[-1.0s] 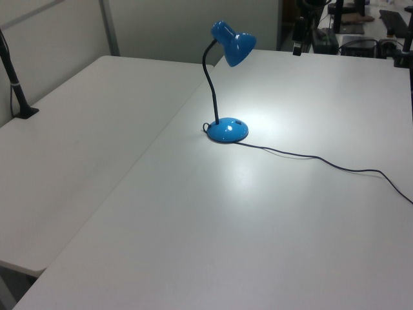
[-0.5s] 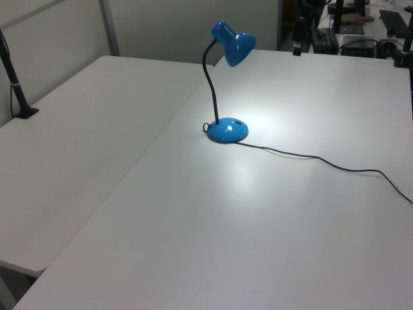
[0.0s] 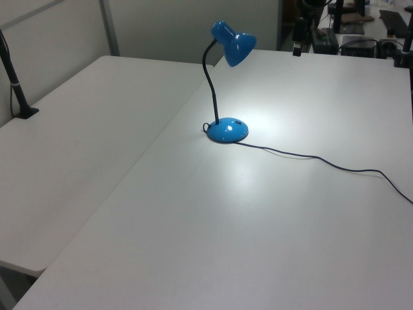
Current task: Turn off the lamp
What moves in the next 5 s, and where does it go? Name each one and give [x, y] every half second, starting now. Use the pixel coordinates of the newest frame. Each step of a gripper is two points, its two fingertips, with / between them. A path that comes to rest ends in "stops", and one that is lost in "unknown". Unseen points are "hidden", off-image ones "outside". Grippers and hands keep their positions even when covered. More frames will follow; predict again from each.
gripper: [305, 44]/[296, 55] [301, 55]/[304, 66] [284, 88]/[284, 89] [261, 108]/[261, 108] [248, 115]/[248, 115] [243, 117]/[243, 117] [240, 123]/[240, 123] [240, 123]/[240, 123] [241, 124]/[241, 124] [258, 131]/[258, 132] [300, 102]/[298, 107]

